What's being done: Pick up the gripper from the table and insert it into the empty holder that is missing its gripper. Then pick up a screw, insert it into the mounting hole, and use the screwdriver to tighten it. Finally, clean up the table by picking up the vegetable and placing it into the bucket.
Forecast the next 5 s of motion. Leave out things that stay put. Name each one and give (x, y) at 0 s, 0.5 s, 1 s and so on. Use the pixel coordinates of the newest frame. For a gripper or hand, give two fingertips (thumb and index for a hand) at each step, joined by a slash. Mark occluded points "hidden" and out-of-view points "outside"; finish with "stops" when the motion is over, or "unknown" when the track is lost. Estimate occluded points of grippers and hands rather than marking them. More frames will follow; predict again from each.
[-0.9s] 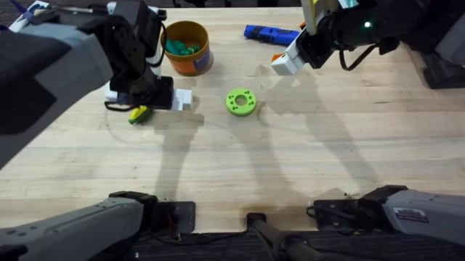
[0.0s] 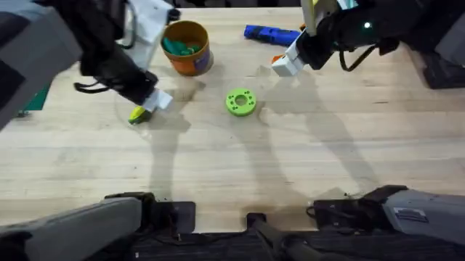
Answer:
yellow and green toy corn: (141, 113) (140, 114) (137, 113) (139, 89) (148, 28) (166, 34) (183, 41) (190, 44) stops
left gripper: (164, 106)/(128, 86) (168, 117)/(133, 99) (158, 115)/(132, 103) (153, 85)/(134, 78) (160, 20)/(141, 12) (172, 20)/(145, 10) (183, 21)/(149, 7) (178, 29)/(136, 12) (160, 41)/(112, 23) (142, 53)/(89, 33) (145, 57)/(90, 37)
right gripper: (272, 60)/(301, 27) (272, 60)/(301, 27) (272, 60)/(301, 27) (272, 60)/(301, 27) (272, 60)/(301, 27) (274, 57)/(303, 23) (275, 54)/(306, 19) (292, 41)/(329, 13) (320, 20)/(366, 7) (348, 0)/(403, 0) (349, 3)/(406, 0)

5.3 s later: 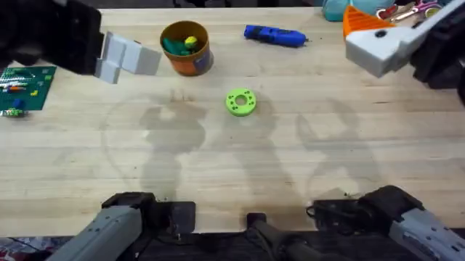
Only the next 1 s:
left gripper: (147, 59)/(92, 39) (150, 54)/(95, 36) (155, 62)/(102, 52)
right gripper: (349, 5)/(407, 0) (351, 32)/(408, 1) (348, 54)/(401, 31)
human hand: outside (420, 133)/(416, 119) (301, 44)/(304, 27)

